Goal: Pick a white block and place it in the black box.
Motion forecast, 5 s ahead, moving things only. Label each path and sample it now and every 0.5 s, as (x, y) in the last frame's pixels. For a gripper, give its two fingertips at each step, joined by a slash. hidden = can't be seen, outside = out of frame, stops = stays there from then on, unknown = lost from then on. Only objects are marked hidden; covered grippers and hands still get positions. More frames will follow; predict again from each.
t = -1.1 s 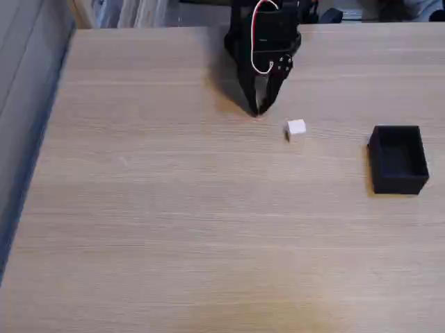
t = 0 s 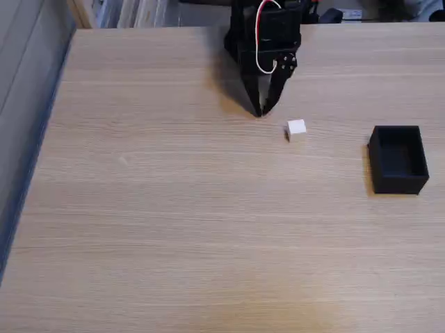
white block: (296, 130) (296, 130) (296, 130) (296, 130) (296, 130) (296, 130) (296, 130) (296, 130) (295, 130) (291, 130) (325, 137)
gripper: (262, 115)/(262, 115) (262, 115)/(262, 115) (262, 115)/(262, 115) (260, 118)/(260, 118) (275, 105)/(297, 103) (284, 109)/(311, 106) (286, 120)/(314, 118) (283, 133)/(309, 132) (281, 140)/(303, 139) (284, 140)/(295, 139) (345, 116)/(356, 111)

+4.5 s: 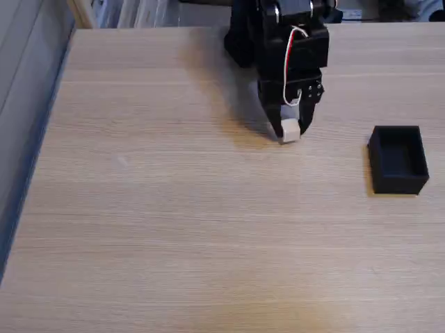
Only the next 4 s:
white block: (291, 130) (325, 137) (359, 144) (393, 151) (396, 157) (399, 163) stops
gripper: (284, 140)/(295, 139) (345, 116)/(356, 111) (394, 129)/(406, 124) (398, 139)/(424, 128) (390, 137)/(391, 137) (337, 127)/(337, 127) (272, 121)/(272, 121) (258, 119)/(258, 119) (260, 116)/(263, 116)

